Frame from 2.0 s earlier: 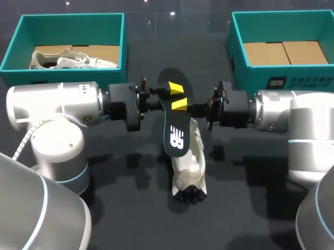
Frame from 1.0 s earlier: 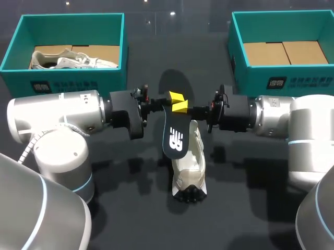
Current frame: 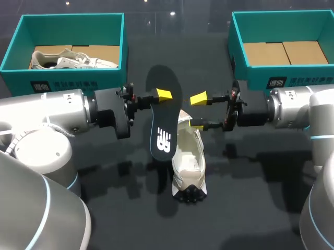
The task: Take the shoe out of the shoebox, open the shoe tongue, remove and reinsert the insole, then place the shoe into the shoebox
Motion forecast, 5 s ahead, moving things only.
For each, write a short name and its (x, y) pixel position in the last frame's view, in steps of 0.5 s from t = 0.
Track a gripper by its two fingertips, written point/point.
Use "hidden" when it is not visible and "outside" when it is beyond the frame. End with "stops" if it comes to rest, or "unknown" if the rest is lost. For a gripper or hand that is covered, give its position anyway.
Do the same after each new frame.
black insole with blue underside: (164, 113) (155, 118) (148, 126) (152, 144) (156, 149) (164, 147) (170, 146) (172, 145) (172, 145) (170, 152) (170, 152)
robot's left gripper: (170, 97)/(170, 98) (165, 109)/(165, 110) (162, 113)/(162, 115) (162, 126)/(161, 128) (173, 147)/(173, 149) (180, 147)/(180, 149) (189, 148)/(188, 150) (189, 153)/(189, 155) (187, 152)/(187, 154) (186, 157)/(186, 159) (185, 158)/(185, 160)
robot's right gripper: (190, 102)/(189, 122) (198, 119)/(200, 129) (201, 129)/(206, 133) (210, 143)/(217, 138) (220, 162)/(225, 148) (223, 169)/(226, 150) (218, 171)/(220, 151) (219, 177)/(220, 153) (216, 176)/(215, 151) (210, 177)/(208, 152) (213, 178)/(210, 153)

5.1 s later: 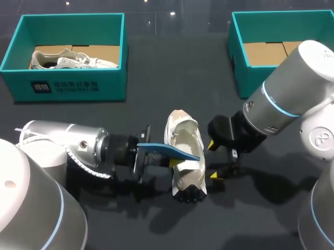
black insole with blue underside: (170, 152) (172, 152) (177, 150) (179, 150) (179, 153) (181, 155) (182, 156) (183, 157) (183, 155) (184, 154) (186, 157)
robot's left gripper: (185, 158)/(185, 160) (187, 158)/(187, 160) (193, 156)/(193, 158) (194, 156)/(194, 158) (192, 159)/(192, 161) (192, 159)/(192, 161) (193, 160)/(193, 162) (192, 160)/(192, 161) (191, 157)/(191, 158) (192, 154)/(193, 156) (194, 153)/(195, 158)

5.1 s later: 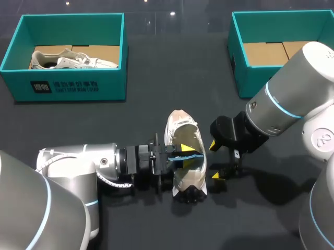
black insole with blue underside: (186, 157) (186, 155) (186, 156) (186, 157) (186, 152) (187, 151) (186, 151) (186, 149) stops

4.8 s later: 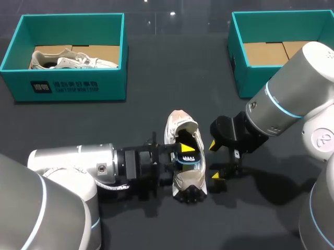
robot's left gripper: (194, 151)/(194, 160) (193, 157)/(193, 159) (196, 158)/(196, 160) (198, 155)/(198, 162) (196, 154)/(196, 161) (195, 155)/(195, 157) (199, 156)/(199, 162) (196, 152)/(196, 164) (194, 154)/(194, 156) (195, 160)/(195, 162) (197, 155)/(196, 165)

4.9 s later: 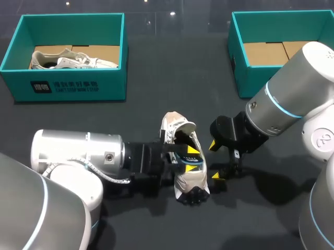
robot's left gripper: (198, 155)/(197, 165) (193, 153)/(192, 165) (187, 158)/(184, 170) (176, 159)/(172, 171) (156, 153)/(149, 163) (136, 152)/(136, 152) (142, 153)/(142, 153) (162, 155)/(162, 155) (169, 159)/(169, 159) (189, 165)/(189, 165) (197, 173)/(197, 173)
robot's right gripper: (215, 179)/(212, 153) (215, 179)/(212, 153) (229, 175)/(226, 150) (246, 169)/(241, 144) (250, 169)/(244, 144) (250, 169)/(244, 144) (250, 169)/(244, 144) (274, 168)/(270, 143) (280, 170)/(275, 144) stops

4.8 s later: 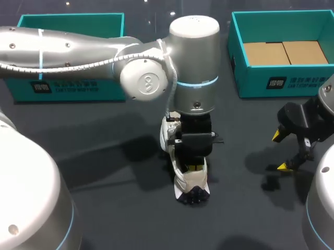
robot's left gripper: (195, 172)/(195, 172) (196, 174)/(196, 174) (197, 169)/(197, 169) (199, 166)/(199, 166) (198, 169)/(198, 169) (199, 166)/(199, 166) (200, 171)/(200, 171) (198, 172)/(198, 172) (197, 176)/(197, 176) (202, 172)/(202, 172) (201, 178)/(201, 178)

